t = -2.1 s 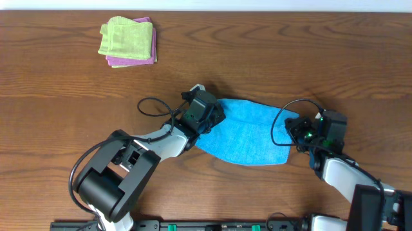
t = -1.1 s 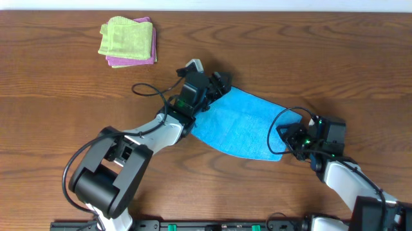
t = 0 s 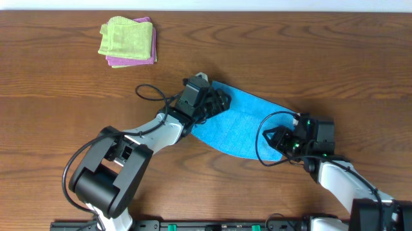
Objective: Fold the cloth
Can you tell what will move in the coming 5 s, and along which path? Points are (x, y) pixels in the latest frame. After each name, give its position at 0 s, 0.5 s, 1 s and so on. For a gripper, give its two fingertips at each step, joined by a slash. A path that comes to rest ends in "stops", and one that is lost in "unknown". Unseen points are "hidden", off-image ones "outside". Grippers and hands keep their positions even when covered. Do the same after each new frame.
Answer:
blue cloth: (242, 122) (230, 123) (228, 124) (226, 124) (226, 124) (226, 124) (221, 124) (214, 126) stops
robot's left gripper: (214, 105)/(230, 97) (190, 121)/(207, 115) (199, 107)/(216, 103) (171, 119)/(191, 118) (168, 126)/(188, 128) (175, 136)/(192, 139) (165, 133)/(184, 138) (161, 133)/(181, 136) (181, 141)/(200, 145) (182, 143)/(200, 147) (179, 138)/(179, 139)
robot's right gripper: (265, 133)/(272, 138) (262, 141)/(273, 147) (263, 154)/(275, 158) (260, 156)/(273, 159) (246, 153)/(257, 154) (243, 154)/(253, 156) (243, 154)/(253, 156) (242, 155)/(251, 158) (231, 158)/(240, 160) (234, 158)/(234, 158) (238, 145)/(238, 145)

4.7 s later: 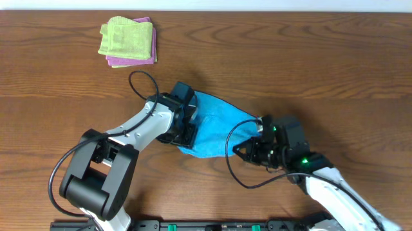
blue cloth: (217, 126) (218, 126) (219, 124) (223, 135) (222, 136) (222, 136) (222, 136) (221, 135) (221, 134) (226, 132) (236, 132)
robot's left gripper: (178, 141)/(193, 145) (178, 138)/(178, 138) (184, 132)/(185, 132) (183, 133)/(189, 134) (169, 131)/(194, 134) (165, 125)/(189, 129) (168, 123)/(194, 127) (174, 122)/(201, 126) (175, 126)/(197, 129) (174, 130)/(195, 132) (204, 139)/(225, 141)
robot's right gripper: (234, 150)/(234, 150) (243, 148)/(243, 148) (252, 139)/(252, 139) (242, 146)/(267, 149) (243, 149)/(269, 151) (249, 161)/(251, 162) (251, 163)/(253, 163) (252, 152)/(253, 152) (252, 151)/(254, 151) (257, 148)/(259, 148) (260, 124)/(263, 124)

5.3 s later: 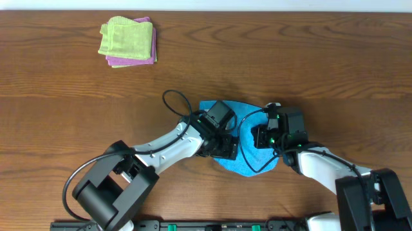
blue cloth: (241, 135) (242, 138) (242, 140) (239, 141) (231, 140) (227, 139) (227, 139) (227, 141) (225, 144) (231, 147) (235, 149)
robot's left gripper: (214, 152)/(236, 155) (205, 160)/(227, 163) (207, 165)/(225, 167) (197, 164)/(224, 169) (173, 144)/(200, 148) (174, 126)/(201, 132) (186, 122)/(212, 127) (184, 129)/(211, 134) (178, 142)/(206, 145) (177, 144)/(205, 146) (185, 129)/(213, 131)
robot's right gripper: (253, 130)/(255, 130) (255, 122)/(260, 121) (254, 123)/(256, 122) (248, 120)/(267, 117) (250, 142)/(267, 143) (253, 163)/(267, 166) (258, 159)/(267, 162) (262, 158)/(265, 159) (262, 155)/(266, 156) (260, 146)/(277, 151) (259, 147)/(287, 153)

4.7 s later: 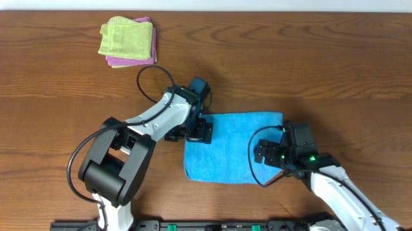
robot's left gripper: (179, 140)/(207, 142) (188, 123)/(215, 126) (190, 124)/(218, 125) (189, 133)/(217, 133) (202, 134)/(229, 133) (195, 139)/(224, 138) (196, 140)/(223, 137) (197, 138)/(224, 135) stops
robot's right gripper: (255, 150)/(282, 157) (259, 143)/(287, 149) (278, 131)/(303, 143) (280, 124)/(305, 136) (281, 120)/(306, 132) (278, 117)/(302, 126) (275, 126)/(286, 129) (274, 127)/(286, 131) (276, 129)/(286, 133) (276, 123)/(286, 128) (273, 123)/(283, 128)

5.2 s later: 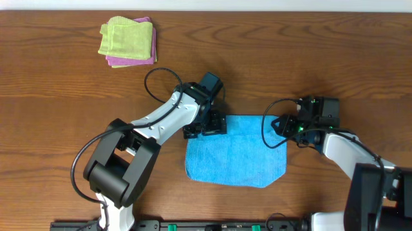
blue cloth: (236, 151) (236, 151) (236, 149) (237, 146) (237, 144) (239, 134) (245, 94) (249, 62) (245, 65) (244, 78) (243, 94)
robot's left gripper: (199, 136)/(224, 133) (211, 134)/(212, 133) (211, 131)/(211, 131) (216, 114)/(217, 114) (216, 110)/(216, 110) (212, 88)/(213, 88) (214, 45)/(215, 45) (203, 23)/(203, 23) (192, 43)/(193, 43) (203, 67)/(204, 67) (198, 95)/(198, 95)
robot's right gripper: (273, 123)/(282, 127) (277, 126)/(277, 126) (276, 124)/(276, 124) (278, 113)/(278, 113) (275, 111)/(275, 111) (278, 94)/(278, 94) (286, 60)/(286, 60) (293, 42)/(293, 42) (288, 53)/(288, 53) (284, 77)/(284, 77) (283, 100)/(283, 100)

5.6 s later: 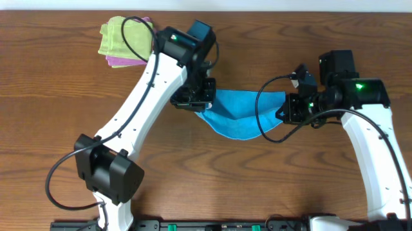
blue cloth: (242, 112) (241, 114) (240, 121) (241, 127) (241, 133) stops
robot's left gripper: (203, 110)/(204, 110) (192, 121)/(193, 122) (186, 140)/(187, 141) (203, 160)/(204, 160) (197, 161)/(203, 162) (186, 159)/(215, 162) (179, 168)/(208, 170) (191, 165)/(219, 167) (193, 168)/(221, 169) (193, 182)/(221, 182) (191, 182)/(220, 180)
robot's right gripper: (278, 115)/(278, 115) (277, 128)/(277, 128) (274, 148)/(274, 148) (277, 164)/(277, 164) (273, 165)/(290, 165) (268, 164)/(296, 166) (269, 164)/(297, 167) (270, 167)/(293, 171) (272, 164)/(289, 171) (273, 170)/(284, 176) (263, 169)/(287, 184)

